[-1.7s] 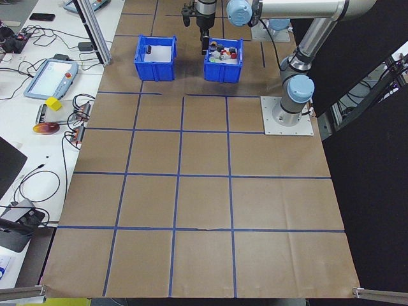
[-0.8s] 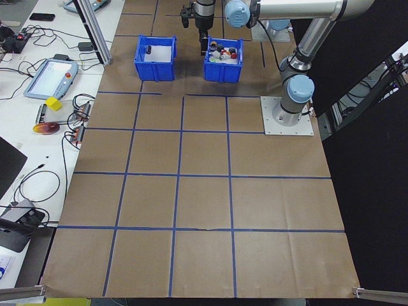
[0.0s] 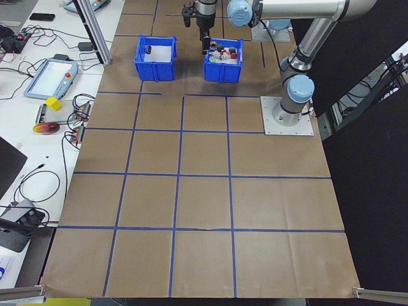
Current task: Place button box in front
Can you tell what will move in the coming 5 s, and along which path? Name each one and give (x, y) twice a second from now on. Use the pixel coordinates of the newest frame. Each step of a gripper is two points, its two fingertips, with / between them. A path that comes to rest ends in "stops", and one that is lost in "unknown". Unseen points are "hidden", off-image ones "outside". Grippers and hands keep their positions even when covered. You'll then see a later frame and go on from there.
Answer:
blue bin with buttons: (223, 60) (223, 60) (223, 60) (223, 60) (223, 60) (223, 60) (223, 60) (212, 61) (199, 62) (186, 62) (172, 59)
blue bin with white foam: (156, 58) (156, 58) (156, 58) (156, 58) (156, 58) (156, 58) (154, 55) (153, 39) (153, 21) (157, 8) (172, 7)
left gripper: outside outside outside (158, 37)/(175, 39) (160, 46)/(175, 47) (162, 54)/(175, 55) (165, 49)/(173, 49) outside outside outside outside
right gripper: (205, 54)/(206, 47) (216, 50)/(223, 46) (227, 46)/(241, 46) (235, 44)/(254, 46) (234, 48)/(252, 50) (232, 53)/(249, 55) (236, 55)/(245, 56) (226, 55)/(234, 56) (214, 55)/(221, 56) (201, 54)/(208, 55) (187, 52)/(193, 53)

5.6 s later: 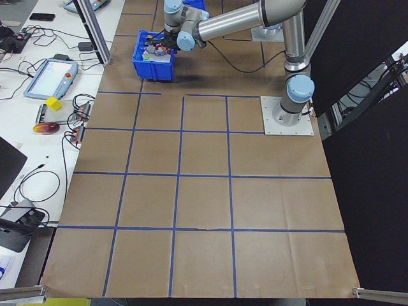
blue bin with white foam: (190, 5) (194, 7) (200, 4) (207, 11) (211, 20) (212, 29) (212, 37) (212, 44) (212, 50) stops
left gripper: outside outside outside outside (225, 12)/(229, 12) (226, 21)/(231, 21) (226, 30)/(231, 30) (226, 38)/(231, 37) (224, 43)/(231, 43) (218, 32)/(230, 34) (214, 24)/(229, 27)
right gripper: (169, 50)/(175, 51) (168, 51)/(175, 53) (163, 51)/(178, 53) (170, 48)/(188, 51) (178, 46)/(194, 46) (184, 46)/(188, 40) (184, 47)/(185, 39) (181, 49)/(184, 41) (178, 50)/(182, 42) stops

